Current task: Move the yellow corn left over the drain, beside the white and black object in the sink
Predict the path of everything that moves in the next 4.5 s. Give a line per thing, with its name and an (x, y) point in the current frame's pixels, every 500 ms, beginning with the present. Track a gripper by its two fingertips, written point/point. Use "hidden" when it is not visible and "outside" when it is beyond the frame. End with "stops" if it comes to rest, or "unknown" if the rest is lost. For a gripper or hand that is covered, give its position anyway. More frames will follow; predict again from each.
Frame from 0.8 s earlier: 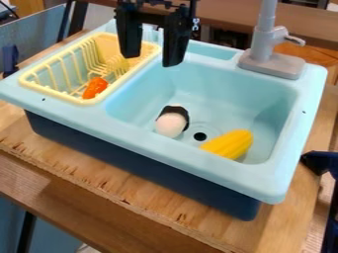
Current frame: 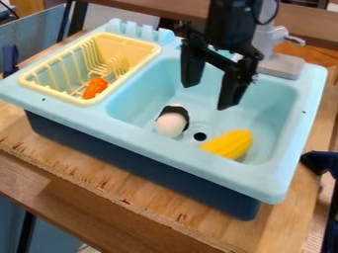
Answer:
yellow toy corn: (227, 146) (227, 146) (227, 146) (228, 147) (206, 136) (192, 127) (195, 125) (202, 127) stops
white and black toy sushi: (172, 121) (172, 121) (172, 121) (172, 121) (171, 121) (165, 119) (161, 117) stops
black robot gripper: (190, 86)/(226, 108) (202, 115)/(238, 136) (212, 136)/(244, 155) (218, 143)/(244, 161) (200, 131)/(226, 147) (188, 121)/(214, 135) (190, 119)/(215, 131) (195, 123)/(225, 135) (186, 98)/(223, 111) (173, 83)/(217, 94)

